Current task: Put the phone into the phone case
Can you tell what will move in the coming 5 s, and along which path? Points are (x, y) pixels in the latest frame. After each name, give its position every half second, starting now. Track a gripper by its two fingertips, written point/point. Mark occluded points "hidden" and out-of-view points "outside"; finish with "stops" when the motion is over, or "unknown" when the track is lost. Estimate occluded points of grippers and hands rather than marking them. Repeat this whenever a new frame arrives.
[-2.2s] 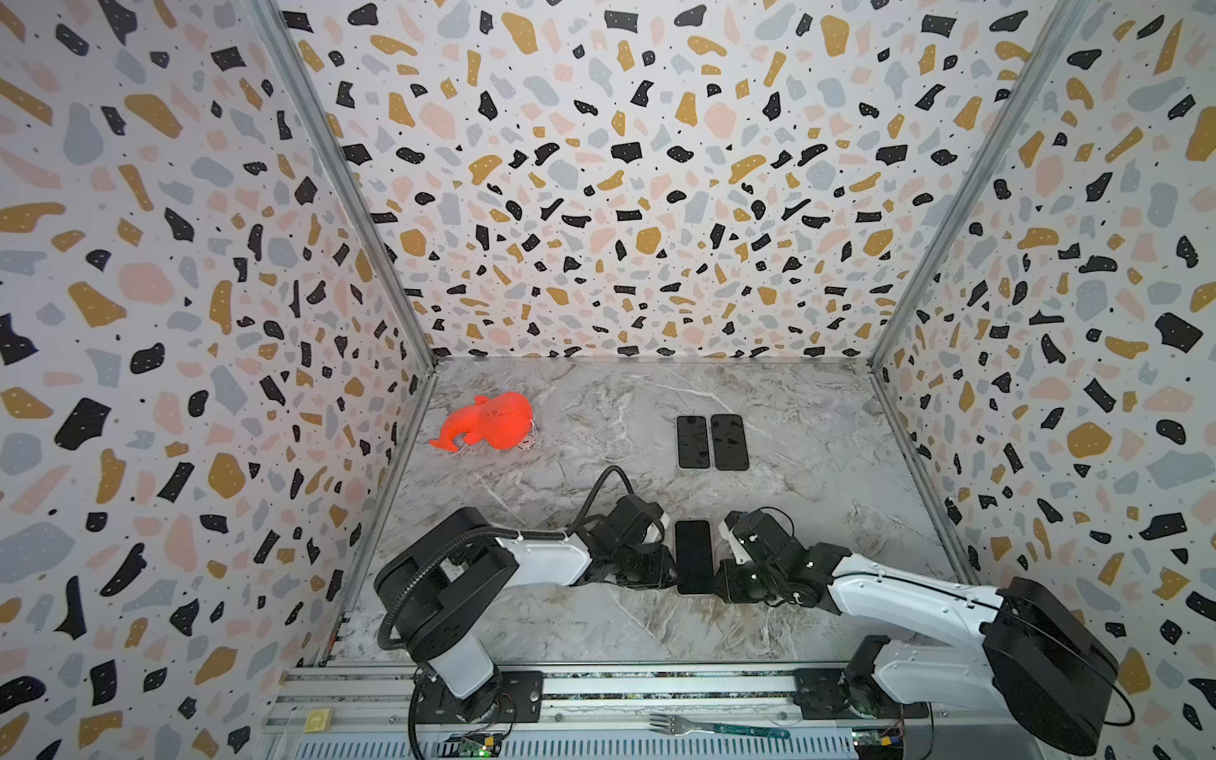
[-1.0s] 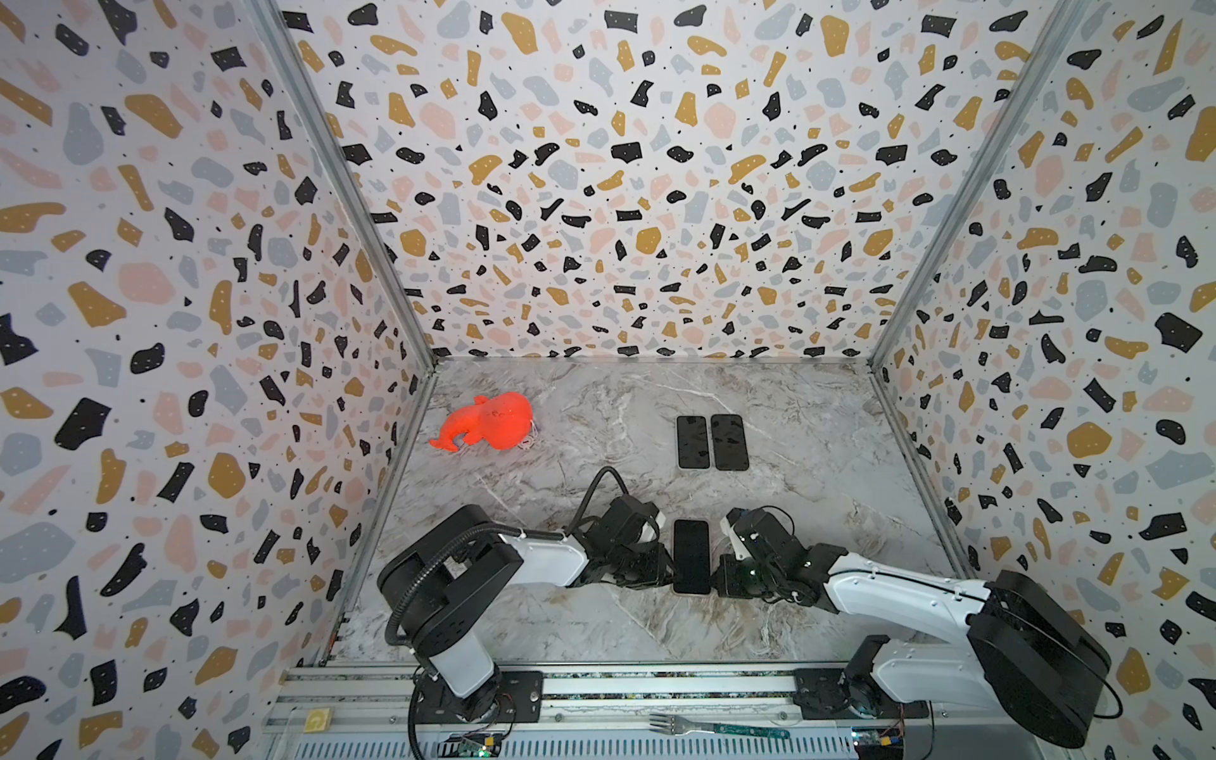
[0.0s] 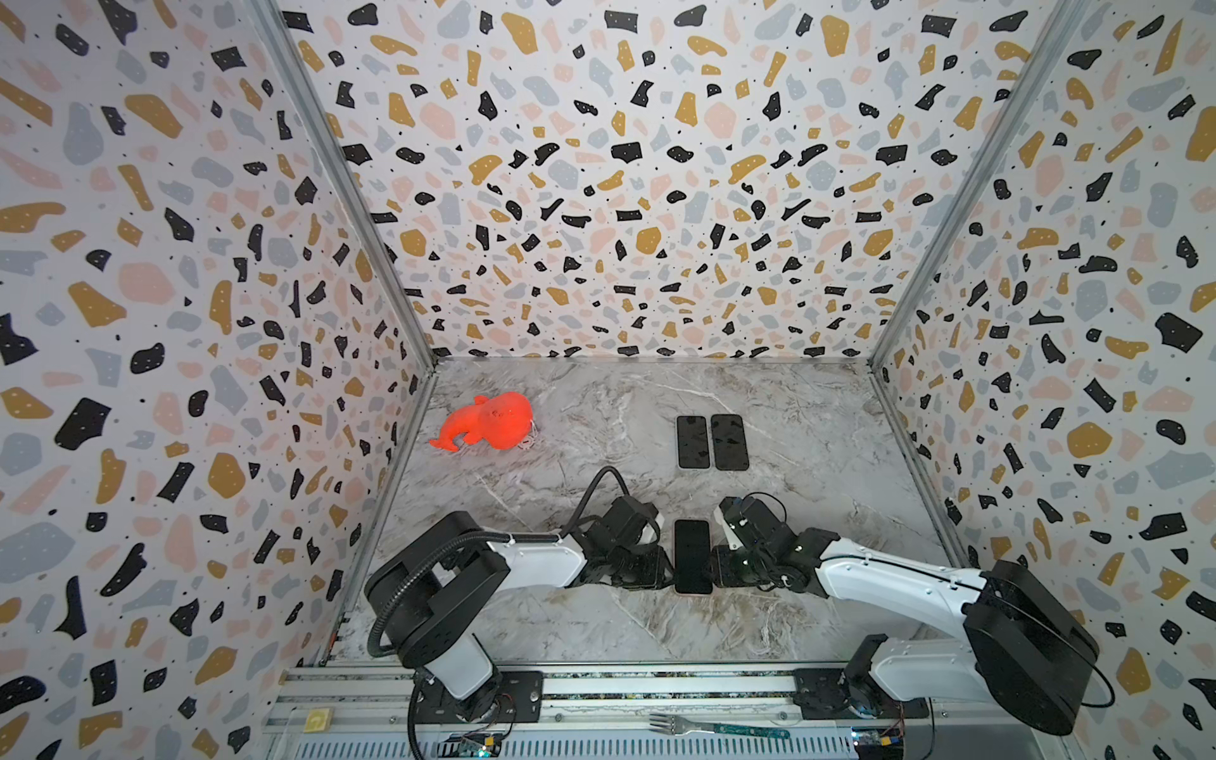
robot's left gripper: (665, 580)/(677, 579) (664, 579)/(676, 579) (664, 579)/(675, 579) (657, 543)/(678, 544) (654, 537)/(675, 540) (655, 539)/(669, 541) (661, 540)/(670, 541) (664, 539)/(672, 540) (664, 539)/(672, 540) (654, 543)/(667, 544) (657, 550)/(686, 552)
robot's right gripper: (702, 570)/(714, 570) (706, 577)/(710, 577) (705, 575)/(706, 575) (706, 535)/(725, 535) (711, 527)/(732, 527) (712, 531)/(730, 531) (704, 540)/(719, 540) (692, 530)/(705, 529) (695, 524)/(698, 524) (694, 510)/(697, 510) (718, 503)/(736, 503)

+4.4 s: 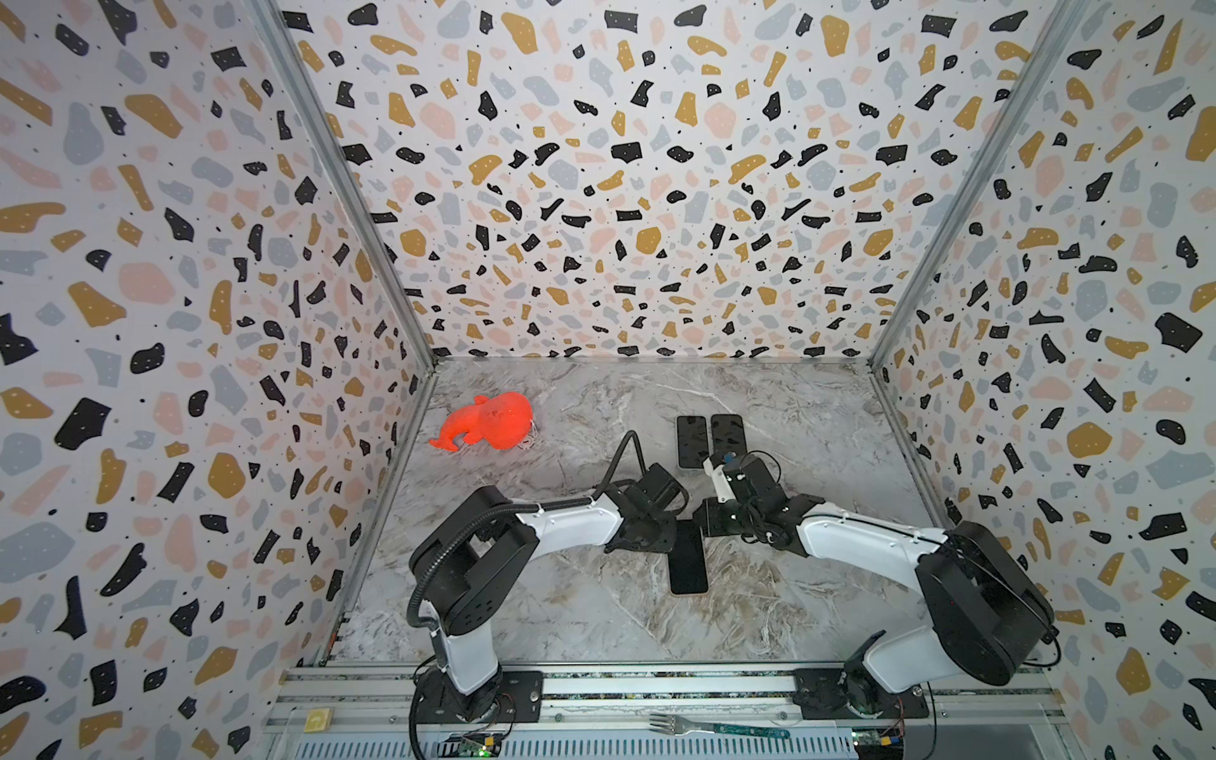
black phone in case: (688, 557) (688, 557) (688, 557) (688, 557) (688, 557) (688, 557) (688, 557) (683, 554) (675, 545) (649, 492) (639, 457)
robot's left gripper: (656, 541)/(668, 542) (654, 551)/(683, 553) (664, 549)/(700, 550) (671, 549)/(711, 552) (669, 547)/(709, 550) (666, 545)/(710, 547) (667, 552)/(706, 554) (668, 551)/(704, 552) (657, 540)/(691, 541) (634, 480)/(667, 482) (626, 448)/(656, 451)
robot's right gripper: (693, 514)/(697, 514) (715, 503)/(732, 503) (733, 505)/(755, 506) (737, 512)/(765, 515) stops

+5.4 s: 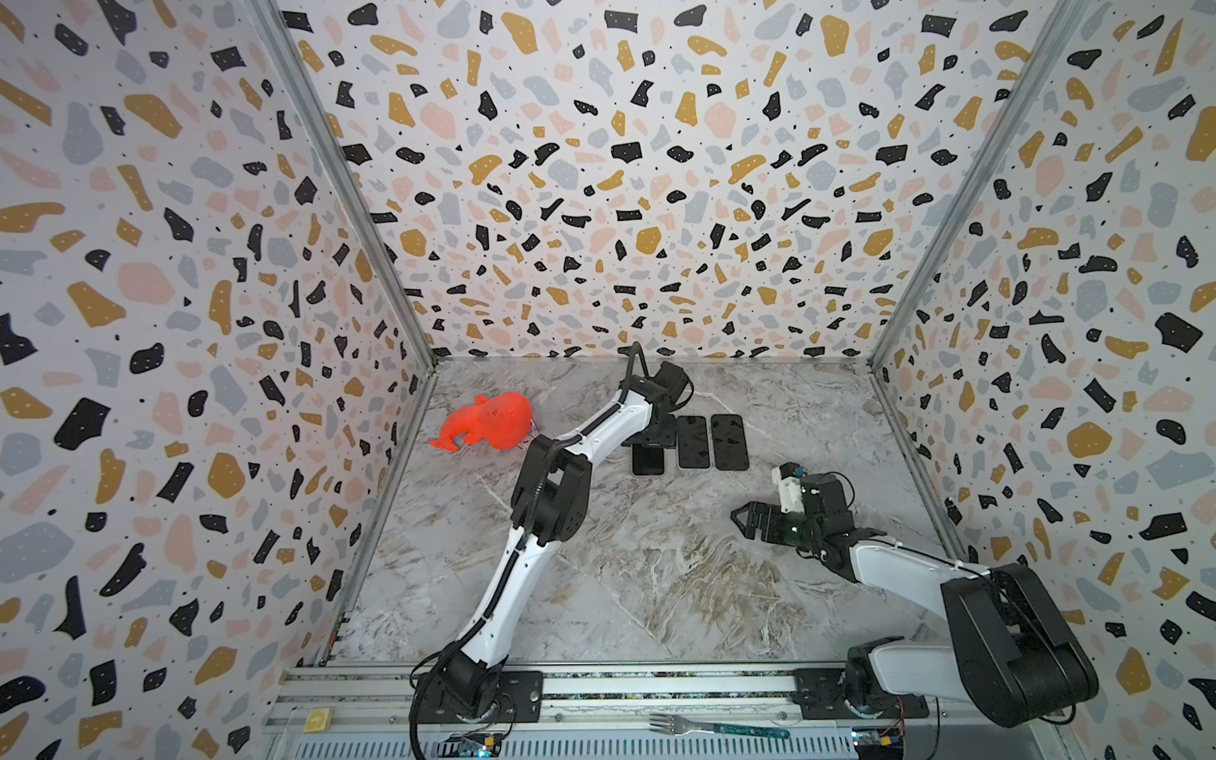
robot's left gripper: (637, 441)/(667, 443) (644, 438)/(674, 437) (646, 436)/(675, 435) (646, 439)/(675, 437) (644, 439)/(677, 437) (642, 432)/(676, 430) (622, 424)/(659, 421) (577, 433)/(619, 431) (547, 446)/(591, 450) (491, 467)/(540, 468) (468, 468)/(518, 465)
robot's right gripper: (734, 512)/(767, 518) (734, 512)/(767, 518) (734, 512)/(767, 518) (734, 512)/(767, 518) (734, 512)/(767, 518) (735, 512)/(769, 518) (741, 494)/(780, 494) (766, 485)/(812, 478) (783, 483)/(833, 475) (791, 469)/(839, 464) (790, 463)/(837, 458)

